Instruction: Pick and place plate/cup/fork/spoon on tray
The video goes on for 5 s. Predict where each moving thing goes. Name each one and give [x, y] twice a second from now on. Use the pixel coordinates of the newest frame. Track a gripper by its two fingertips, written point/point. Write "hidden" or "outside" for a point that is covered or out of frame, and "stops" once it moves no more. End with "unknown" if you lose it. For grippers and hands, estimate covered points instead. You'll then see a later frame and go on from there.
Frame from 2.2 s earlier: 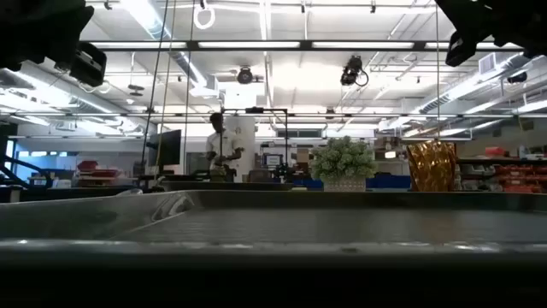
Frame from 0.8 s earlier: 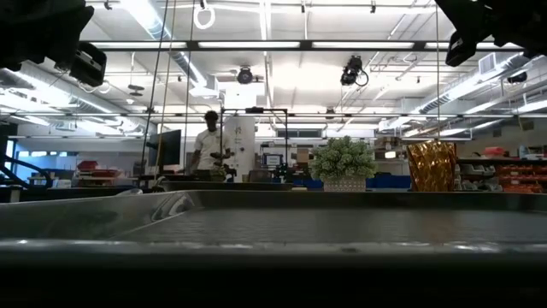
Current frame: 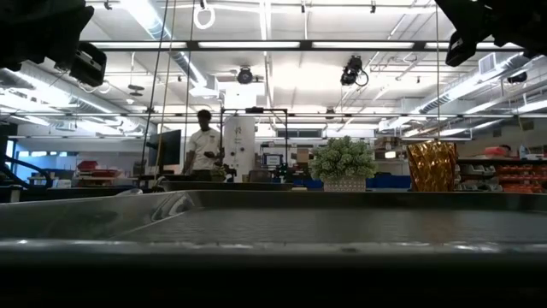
robot's left gripper: [92, 13]/[85, 7] [92, 13]/[85, 7] [93, 5]/outside outside [144, 1]/outside [217, 34]/[217, 24] [281, 64]/[284, 53] [342, 82]/[347, 70] [386, 94]/[392, 87] [409, 111]/[415, 107] [418, 98]/[425, 97]
robot's right gripper: outside outside outside outside outside/[432, 2] [405, 32]/[404, 44] [400, 42]/[402, 51] [409, 47]/[413, 55] [416, 31]/[416, 41] [422, 19]/[421, 30] [422, 18]/[421, 30]

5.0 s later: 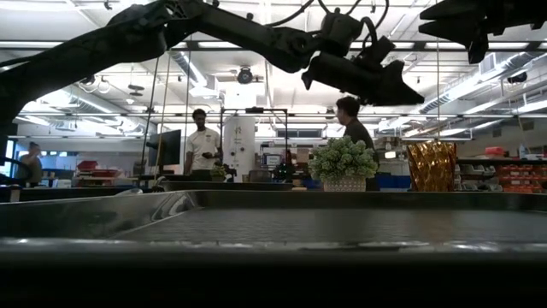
amber faceted cup: [432, 169] [432, 169] [432, 169] [432, 169] [432, 169] [432, 169] [432, 169] [432, 169] [423, 169] [411, 169] [399, 168]
robot's left gripper: [418, 98]/[425, 97] [424, 79]/[432, 77] [430, 102]/[435, 102] [427, 121]/[433, 121] [398, 131]/[403, 131] [396, 126]/[401, 127] [401, 128]/[406, 129] [398, 129]/[404, 131] [403, 127]/[409, 131] [395, 139]/[397, 144] [395, 134]/[397, 141]
robot's right gripper: [422, 18]/[421, 30] [423, 2]/[421, 14] [422, 8]/[421, 20] [421, 9]/[420, 21] [427, 50]/[433, 56] [425, 94]/[431, 97] [429, 128]/[435, 130] [434, 149]/[442, 151] [432, 161]/[439, 163] [421, 164]/[427, 167] [412, 164]/[417, 167]

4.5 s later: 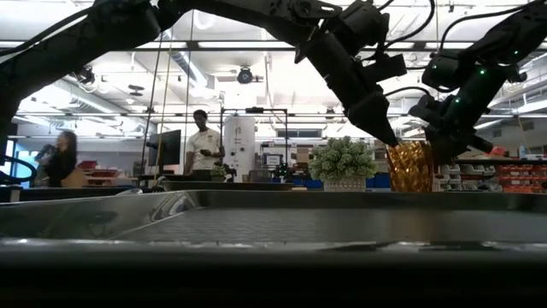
amber faceted cup: [411, 169] [399, 168] [389, 168] [384, 168] [381, 160] [413, 132] [457, 118] [439, 147] [438, 151] [437, 156] [437, 157]
robot's left gripper: [395, 139]/[397, 144] [395, 134]/[397, 141] [379, 142]/[379, 148] [379, 143]/[379, 147] [381, 143]/[381, 143] [408, 91]/[408, 90] [450, 68]/[450, 66] [439, 95]/[439, 94] [436, 105]/[436, 104] [444, 99]/[446, 95] [384, 90]/[382, 94]
robot's right gripper: [421, 164]/[427, 167] [412, 164]/[417, 167] [410, 162]/[415, 167] [410, 163]/[415, 167] [408, 154]/[413, 157] [405, 135]/[410, 137] stops

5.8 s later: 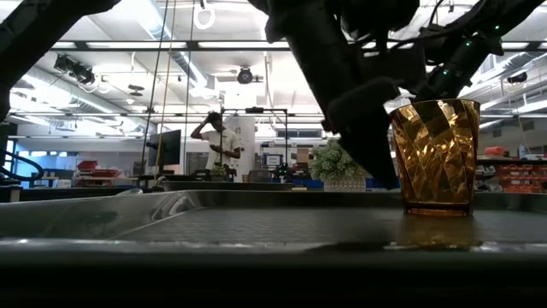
amber faceted cup: [437, 157] [454, 157] [472, 158] [489, 159] stops
robot's left gripper: [388, 185]/[393, 189] [431, 163]/[441, 164] [444, 149]/[456, 149] [458, 138]/[470, 137] [455, 133]/[467, 131] [382, 138]/[386, 143] [307, 145]/[306, 150] [293, 162]/[293, 166] [294, 133]/[296, 134] [262, 134]/[265, 134] [233, 139]/[236, 139]
robot's right gripper: [406, 134]/[411, 137] [406, 135]/[411, 138] [407, 135]/[411, 138] [406, 135]/[411, 138] [406, 135]/[411, 138] [402, 131]/[407, 134] [389, 81]/[391, 84] [388, 51]/[388, 53] [377, 38]/[377, 40] [374, 31]/[373, 33] [366, 42]/[365, 44]

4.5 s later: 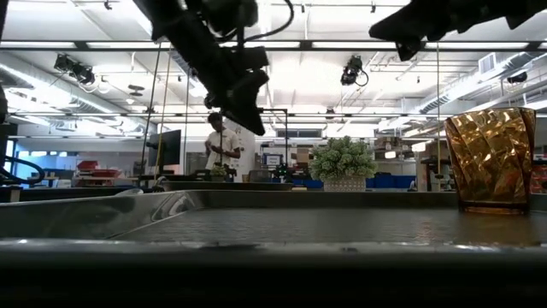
robot's left gripper: [262, 134]/[265, 134] [233, 139]/[236, 139] [222, 148]/[227, 147] [223, 132]/[232, 131] [215, 142]/[221, 145] [215, 153]/[221, 155] [209, 158]/[217, 158] [197, 163]/[205, 162] [186, 172]/[195, 169] [177, 174]/[188, 171] [176, 190]/[185, 186]
robot's right gripper: [374, 31]/[373, 33] [366, 42]/[365, 44] [367, 59]/[366, 60] [364, 54]/[364, 55] [343, 56]/[344, 57] [331, 58]/[332, 59] [329, 55]/[330, 56] [329, 58]/[329, 58] [324, 67]/[324, 68] [315, 73]/[316, 73] [314, 69]/[315, 70]

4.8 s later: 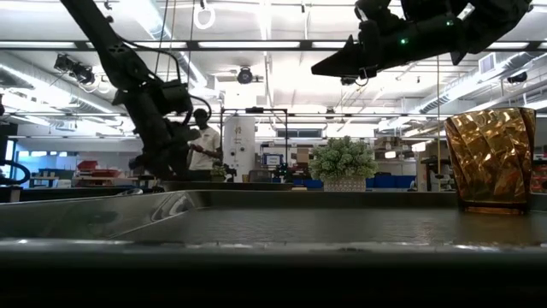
dark round plate: [227, 188] [222, 188] [222, 183] [245, 158] [267, 133] [298, 108] [334, 117] [368, 88] [412, 134] [457, 131] [466, 155]
robot's left gripper: [175, 190]/[187, 185] [177, 190]/[183, 188] [181, 187]/[182, 187] [201, 159]/[201, 159] [218, 143]/[219, 143] [222, 132]/[223, 132] [217, 156]/[218, 155] [230, 147]/[232, 146] [257, 163]/[259, 162] [287, 165]/[289, 165] [289, 179]/[292, 178]
robot's right gripper: [314, 69]/[315, 70] [314, 69]/[315, 70] [314, 68]/[315, 68] [314, 67]/[314, 67] [315, 56]/[315, 57] [336, 25]/[335, 26] outside outside outside stops

